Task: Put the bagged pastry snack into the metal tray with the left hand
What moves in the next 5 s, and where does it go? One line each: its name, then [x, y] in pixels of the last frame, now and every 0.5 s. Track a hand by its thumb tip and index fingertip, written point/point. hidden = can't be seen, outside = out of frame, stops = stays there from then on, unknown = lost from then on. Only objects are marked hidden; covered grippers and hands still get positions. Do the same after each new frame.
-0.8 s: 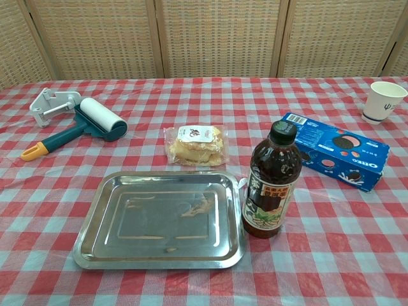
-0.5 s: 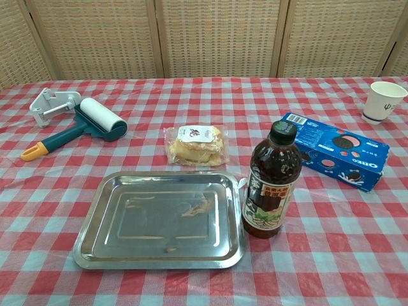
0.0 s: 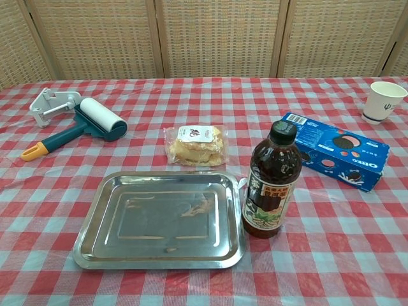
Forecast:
bagged pastry snack: [196, 145] [196, 145] [196, 145] [196, 145] [196, 145] [196, 145] [196, 145] [201, 138] [191, 127] [155, 137] [136, 174]
left robot hand: outside outside [0, 136]/[14, 76] [55, 139]/[82, 79] [117, 138]/[144, 83] [161, 150]/[186, 99] [180, 157]/[204, 112] [192, 147]/[209, 115] [180, 138]/[197, 105] [141, 150]/[164, 111] [120, 188]/[146, 147]

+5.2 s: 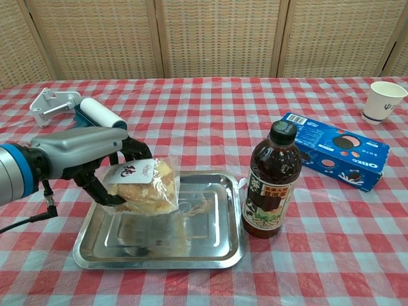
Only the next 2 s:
bagged pastry snack: [141, 187] [155, 214] stops
left robot hand: [124, 201]/[150, 161] [136, 219]/[169, 170] [113, 184]/[148, 121] [52, 131]/[85, 58] outside

